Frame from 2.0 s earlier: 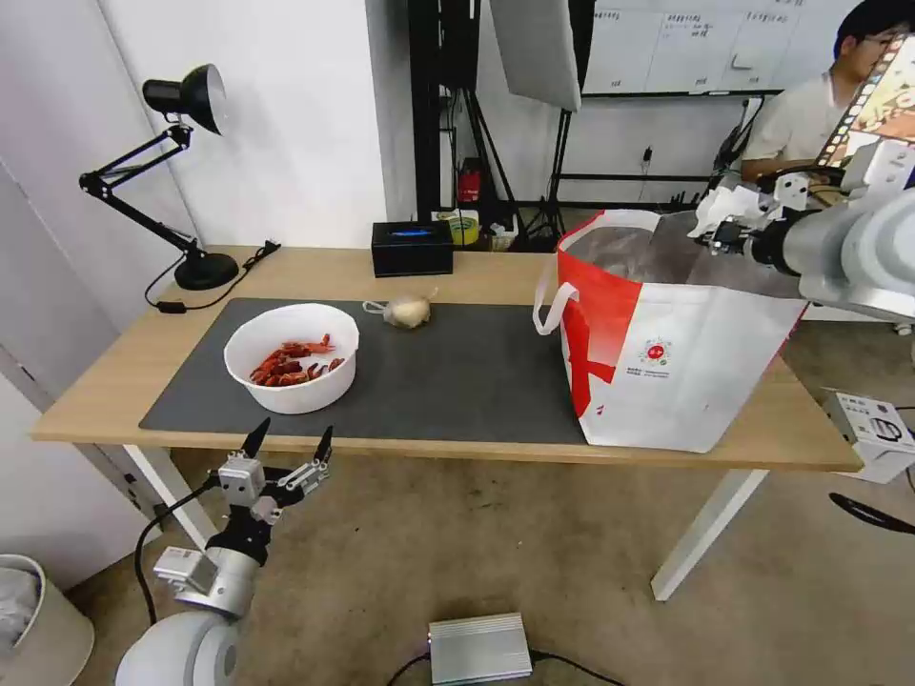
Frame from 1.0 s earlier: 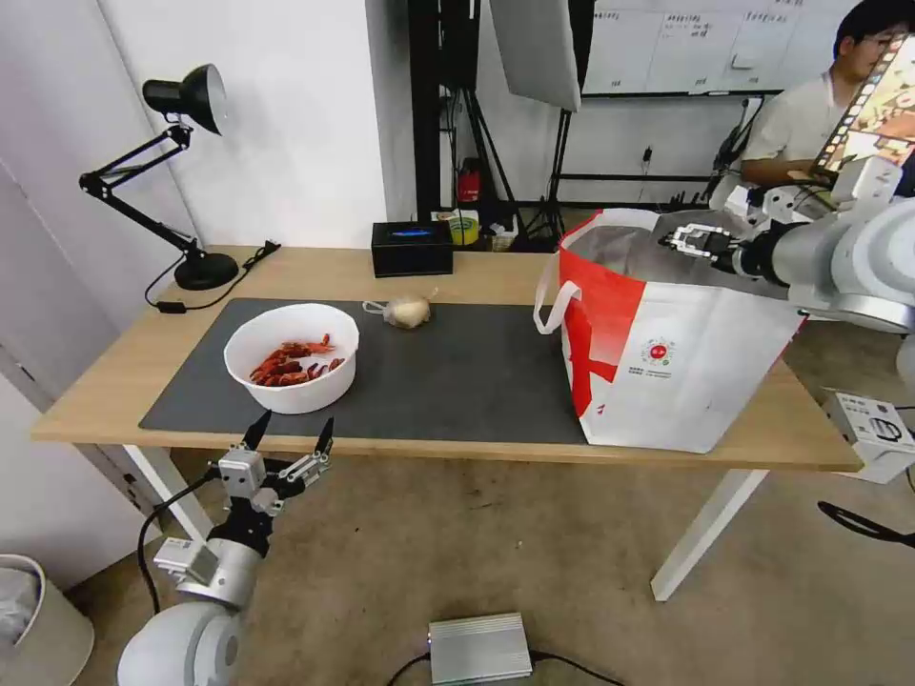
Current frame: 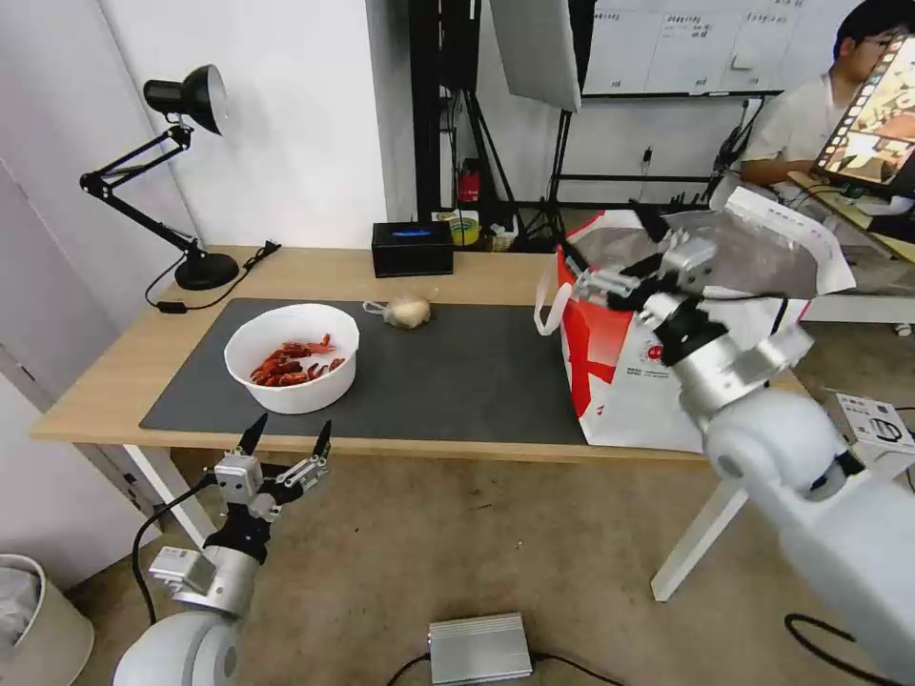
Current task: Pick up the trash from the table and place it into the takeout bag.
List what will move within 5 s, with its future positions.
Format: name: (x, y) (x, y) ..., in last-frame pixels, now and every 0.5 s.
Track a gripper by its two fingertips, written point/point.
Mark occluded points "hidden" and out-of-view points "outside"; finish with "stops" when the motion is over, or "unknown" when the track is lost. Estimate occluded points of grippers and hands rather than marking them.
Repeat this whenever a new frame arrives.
robot's left gripper: (264, 418)/(330, 424) (265, 419)/(331, 423) (276, 418)/(341, 424) (279, 421)/(343, 428) (280, 419)/(346, 427) (279, 423)/(345, 430) (276, 424)/(342, 431) (271, 433)/(338, 439) (261, 439)/(329, 441) (255, 444)/(323, 446) (248, 445)/(318, 447)
robot's right gripper: (630, 206)/(560, 238) (596, 307)/(527, 336) (613, 367)/(543, 377) (613, 420)/(543, 420) (605, 449)/(536, 450) (596, 457)/(527, 458) (589, 456)/(520, 457) (550, 406)/(488, 413) (495, 366)/(441, 377) (475, 328)/(425, 343) (455, 288)/(408, 306)

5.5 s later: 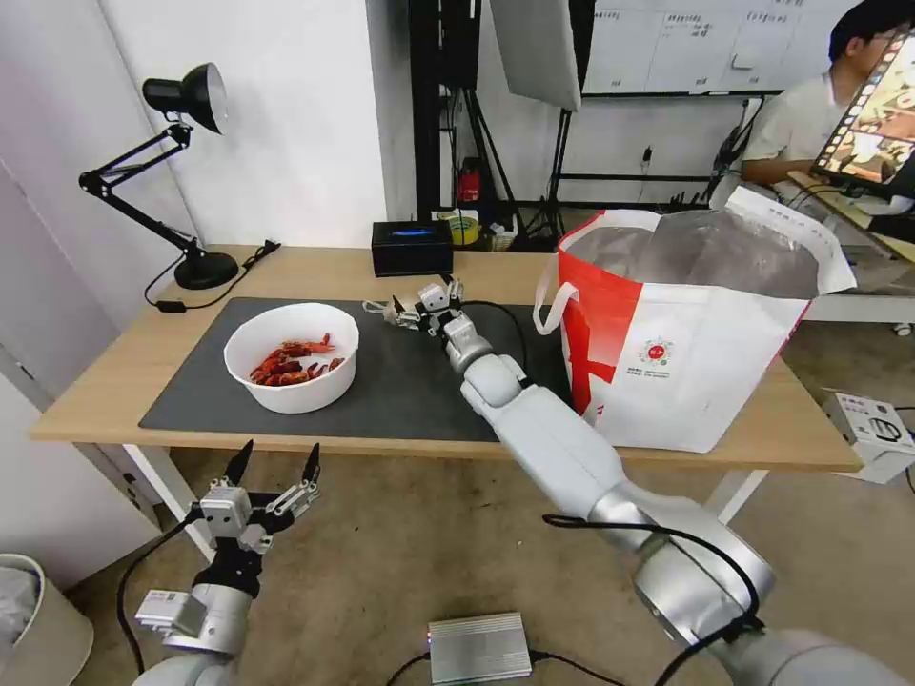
small knotted plastic bag of food: (406, 312) (406, 312) (406, 312) (407, 309) (409, 306) (410, 303) (398, 290) (381, 269) (396, 267) (438, 305) (506, 302)
robot's left gripper: (249, 445)/(318, 447) (252, 450)/(320, 451) (261, 452)/(326, 454) (274, 449)/(339, 452) (278, 451)/(341, 454) (282, 452)/(346, 455) (278, 453)/(342, 456) (264, 450)/(330, 452) (253, 450)/(319, 453) (258, 453)/(324, 456) (284, 451)/(348, 456)
robot's right gripper: (440, 272)/(396, 298) (435, 270)/(395, 299) (439, 285)/(402, 314) (441, 287)/(405, 318) (430, 300)/(412, 317) (422, 307)/(422, 307) (412, 304)/(412, 305) (390, 283)/(390, 283) (408, 273)/(408, 273) (452, 333)/(451, 333) (500, 375)/(499, 375)

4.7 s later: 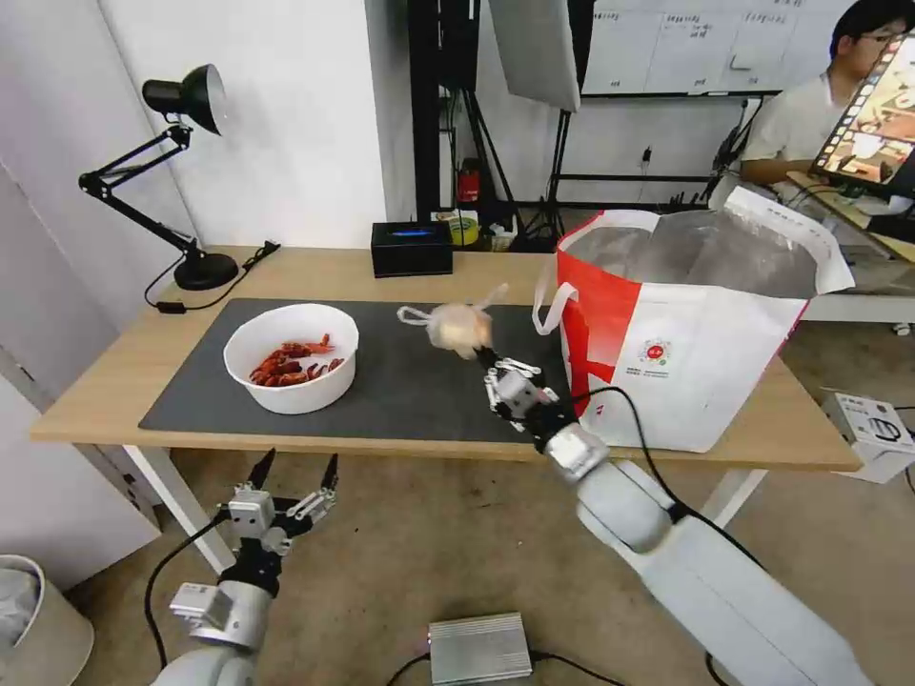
small knotted plastic bag of food: (459, 329) (538, 284) (616, 239) (740, 136) (727, 176) (689, 233) hidden hidden hidden hidden hidden
robot's left gripper: (271, 453)/(336, 457) (285, 452)/(349, 457) (287, 455)/(351, 459) (290, 456)/(353, 461) (284, 452)/(348, 458) (281, 449)/(346, 454) (272, 446)/(337, 451) (264, 447)/(331, 451) (260, 445)/(327, 451) (264, 431)/(330, 436) (269, 425)/(335, 431)
robot's right gripper: (475, 344)/(475, 344) (515, 382)/(515, 383) (625, 278)/(625, 278) (760, 156)/(759, 156) (747, 192)/(746, 193) (700, 239)/(699, 239) (712, 247)/(704, 246) (732, 217)/(684, 211) (667, 205)/(588, 224) (687, 303)/(603, 316) (685, 391)/(605, 394)

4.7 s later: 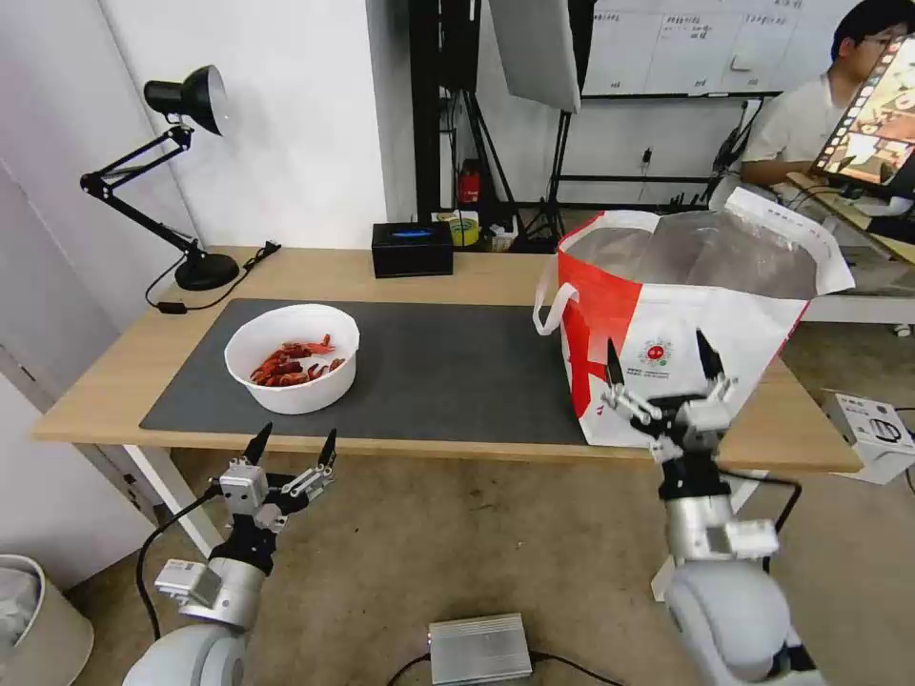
robot's left gripper: (268, 428)/(335, 433) (264, 426)/(330, 431) (254, 425)/(320, 430) (253, 425)/(321, 429) (255, 427)/(323, 433) (219, 375)/(288, 377) (215, 321)/(278, 321) (224, 321)/(278, 312) (232, 332)/(284, 326) (234, 342)/(279, 338) (256, 342)/(272, 341)
robot's right gripper: (696, 333)/(611, 343) (650, 436)/(577, 434) (623, 452)/(548, 454) (617, 457)/(543, 462) stops

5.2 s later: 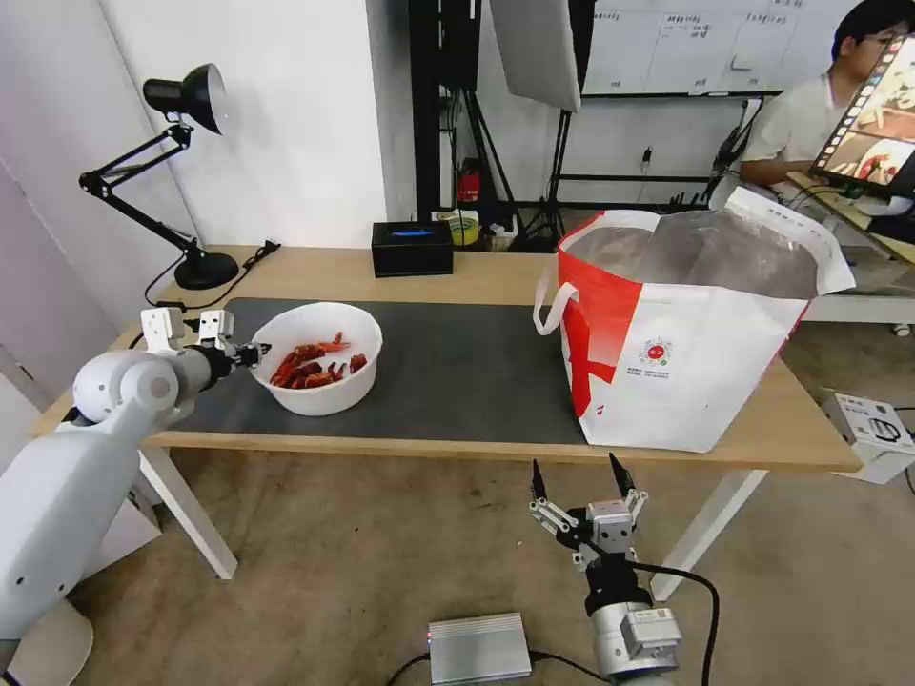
white bowl of crayfish shells: (316, 359) (317, 374) (370, 374) (450, 373) (559, 343) (668, 312) (777, 265) (808, 209) (755, 184) (689, 220) (639, 262)
robot's left gripper: (266, 344)/(269, 344) (268, 349)/(268, 349) (315, 348)/(315, 347) (396, 324)/(396, 324) (487, 287)/(487, 287) (589, 252)/(590, 252) (681, 218)/(681, 218) (731, 160)/(732, 160) (660, 154)/(661, 153) (614, 197)/(615, 197) (598, 221)/(619, 217)

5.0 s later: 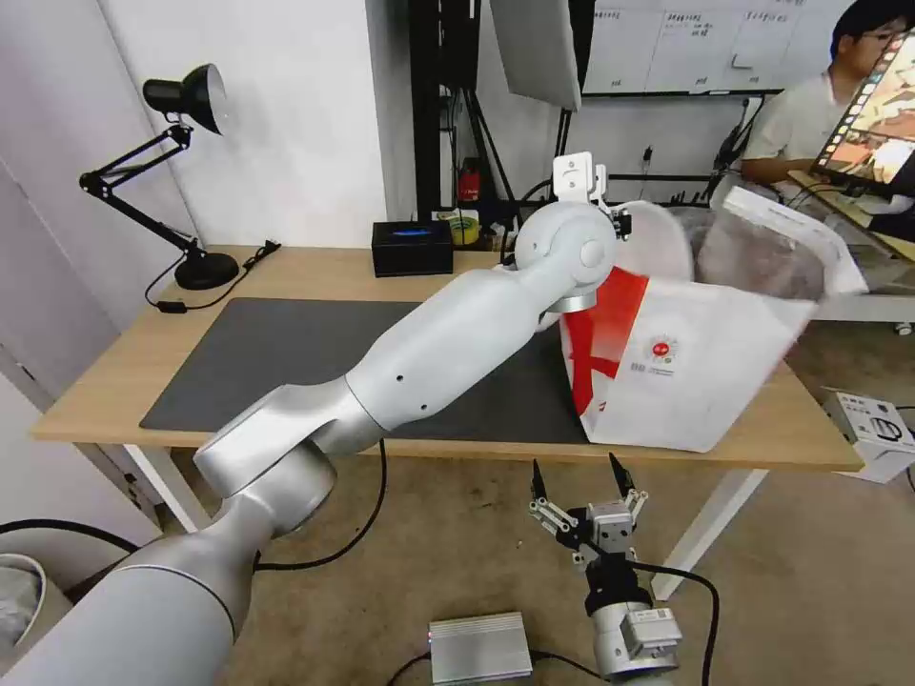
robot's left gripper: (598, 221)/(619, 217) (584, 223)/(644, 214) (563, 159)/(636, 159) (472, 184)/(534, 204) (377, 239)/(436, 265) (251, 310)/(318, 326) (207, 388)/(279, 397) (214, 415)/(286, 424) (209, 437)/(281, 445) stops

